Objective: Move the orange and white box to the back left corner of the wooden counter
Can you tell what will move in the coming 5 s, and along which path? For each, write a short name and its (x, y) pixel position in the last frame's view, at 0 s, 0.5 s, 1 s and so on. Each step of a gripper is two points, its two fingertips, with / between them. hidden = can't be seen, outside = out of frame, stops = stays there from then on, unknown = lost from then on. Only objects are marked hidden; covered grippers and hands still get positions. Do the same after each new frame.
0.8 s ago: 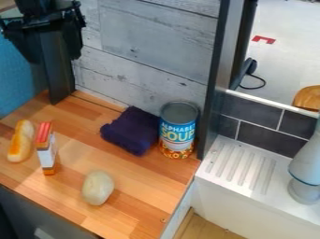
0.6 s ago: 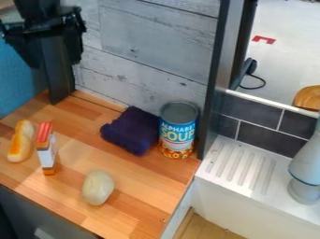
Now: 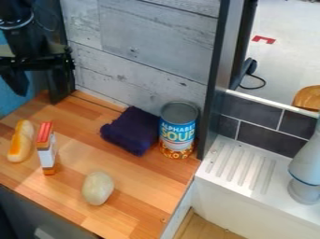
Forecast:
orange and white box: (47, 148) (47, 148) (47, 148) (47, 148) (47, 148) (51, 147) (58, 124) (58, 102) (61, 96) (64, 102) (62, 104)
black robot gripper: (22, 95)/(61, 92) (15, 116)/(53, 115) (30, 135)/(66, 133) (28, 137)/(62, 136) (27, 143)/(62, 142) (40, 142)/(61, 141) (46, 119)/(65, 119) (47, 95)/(64, 94) (50, 88)/(66, 85) (52, 96)/(68, 93) (51, 97)/(66, 94)

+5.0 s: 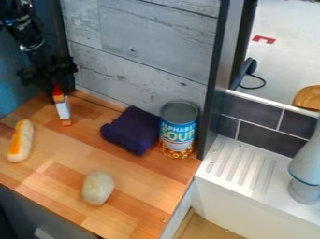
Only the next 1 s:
black robot gripper: (51, 97)/(66, 94) (47, 99)/(69, 94) (44, 100)/(71, 93)

